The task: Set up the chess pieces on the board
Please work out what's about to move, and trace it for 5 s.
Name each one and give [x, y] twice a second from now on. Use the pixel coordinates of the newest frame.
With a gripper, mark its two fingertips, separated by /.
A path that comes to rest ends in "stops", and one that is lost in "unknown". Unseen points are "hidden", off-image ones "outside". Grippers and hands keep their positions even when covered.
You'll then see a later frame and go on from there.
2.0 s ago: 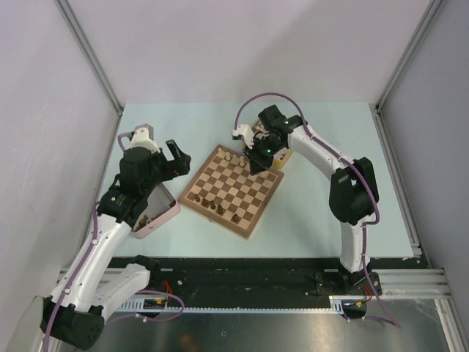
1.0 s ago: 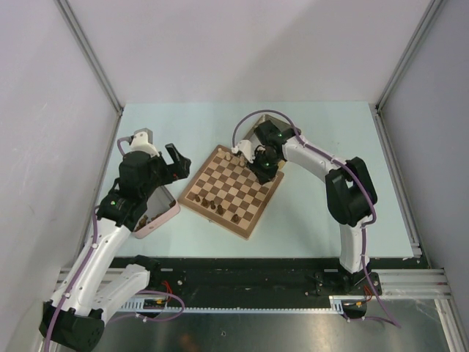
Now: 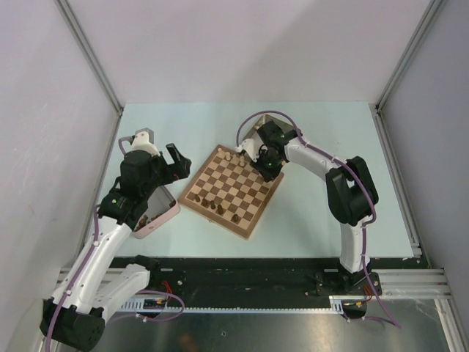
robot's right gripper: [267, 180]/[267, 179] [267, 182]/[268, 180] [267, 183]/[269, 179] [266, 186]/[269, 180] [264, 182]/[269, 175] [262, 178]/[266, 170] [260, 175]/[265, 168] [259, 171]/[264, 165] [258, 169]/[263, 164] [258, 167]/[263, 161] [259, 161]/[265, 156]

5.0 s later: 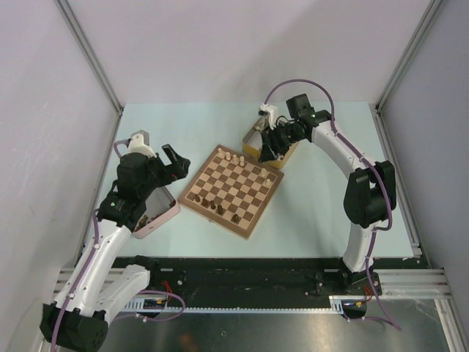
light wooden pawn: hidden hidden hidden [276, 147] [276, 147] [276, 147] [275, 147] [273, 147] [271, 148] [270, 137] [265, 153]
robot's right gripper: [259, 161]/[265, 155] [264, 153]/[270, 148] [271, 147]/[277, 143] [274, 140]/[281, 136] [275, 143]/[281, 140] [272, 144]/[278, 142] [272, 146]/[275, 144] [272, 146]/[274, 145] [270, 144]/[271, 144] [270, 133]/[271, 132] [261, 153]/[262, 153]

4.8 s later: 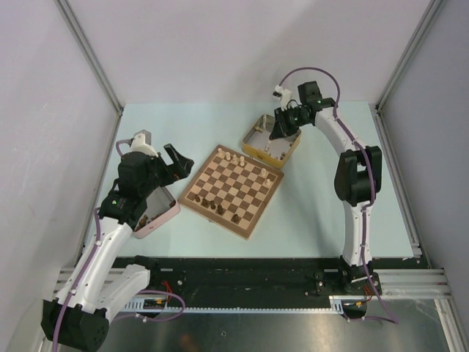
light wooden pawn: [269, 142] [261, 166] [260, 175] stops
robot's right gripper: [270, 138]/[271, 138] [256, 167]/[257, 166] [260, 170]/[261, 169] [259, 175]/[260, 174] [259, 176]/[260, 175] [259, 178]/[260, 176] [256, 176]/[259, 172] [257, 155]/[261, 151] [269, 139]/[273, 137] [264, 136]/[269, 135] [263, 133]/[268, 128]

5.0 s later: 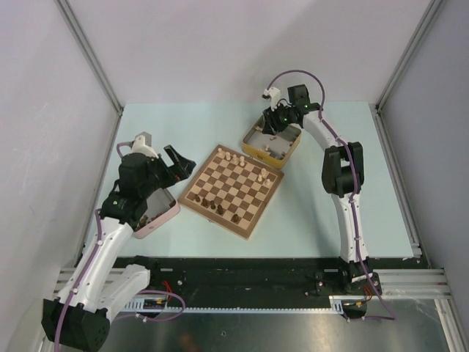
tall light wooden chess piece: hidden hidden hidden hidden hidden hidden hidden [245, 157] [236, 163] [237, 162] [242, 166]
robot's left gripper: [174, 171]/[193, 163] [174, 171]/[194, 162] [174, 171]/[193, 161] [175, 171]/[194, 162] [178, 173]/[197, 163] [187, 172]/[205, 164] [200, 163]/[213, 156] [219, 168]/[228, 159] [227, 169]/[235, 160] [231, 166]/[236, 159] [218, 166]/[226, 156]
robot's right gripper: [263, 132]/[268, 128] [262, 131]/[266, 124] [261, 132]/[264, 125] [260, 132]/[261, 129] [261, 131]/[261, 131] [265, 122]/[265, 121] [250, 147]/[251, 146] [245, 158]/[245, 157] [239, 164]/[239, 163] [238, 162]/[238, 162] [244, 167]/[244, 166]

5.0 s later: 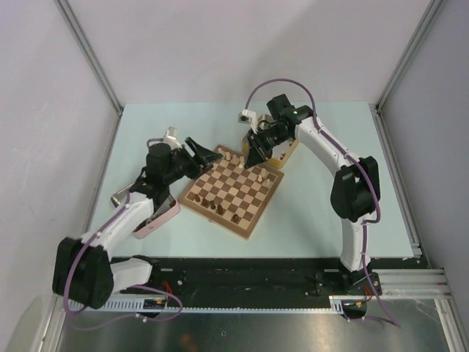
tall light wooden chess piece: [243, 166] hidden hidden [250, 186] [249, 187] [249, 187] hidden hidden hidden hidden [252, 179]
robot's left gripper: [213, 165]/[222, 155] [169, 166]/[187, 157] [164, 172]/[184, 163] stops
robot's right gripper: [245, 167]/[245, 167] [250, 188]/[250, 187] [252, 189]/[252, 188] [249, 187]/[250, 184] [245, 186]/[246, 180] [252, 185]/[254, 179] [249, 187]/[251, 181] [248, 187]/[249, 182] [248, 187]/[249, 183] [248, 186]/[249, 185] [251, 177]/[252, 176]

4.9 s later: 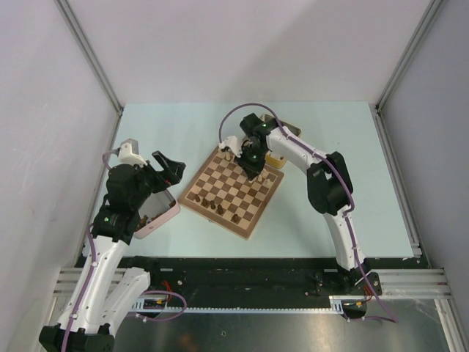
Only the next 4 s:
robot's left gripper: [163, 172]/[183, 164] [163, 172]/[183, 164] [163, 172]/[183, 164] [163, 172]/[183, 164] [163, 172]/[183, 164] [163, 172]/[183, 164] [163, 172]/[183, 164] [160, 171]/[181, 163] [148, 162]/[171, 155]
robot's right gripper: [250, 179]/[251, 178] [252, 173]/[252, 172] [251, 173]/[252, 172] [252, 173]/[252, 172] [252, 174]/[252, 173] [252, 175]/[253, 174] [252, 177]/[253, 173] [250, 170]/[256, 158] [278, 109]/[298, 99]

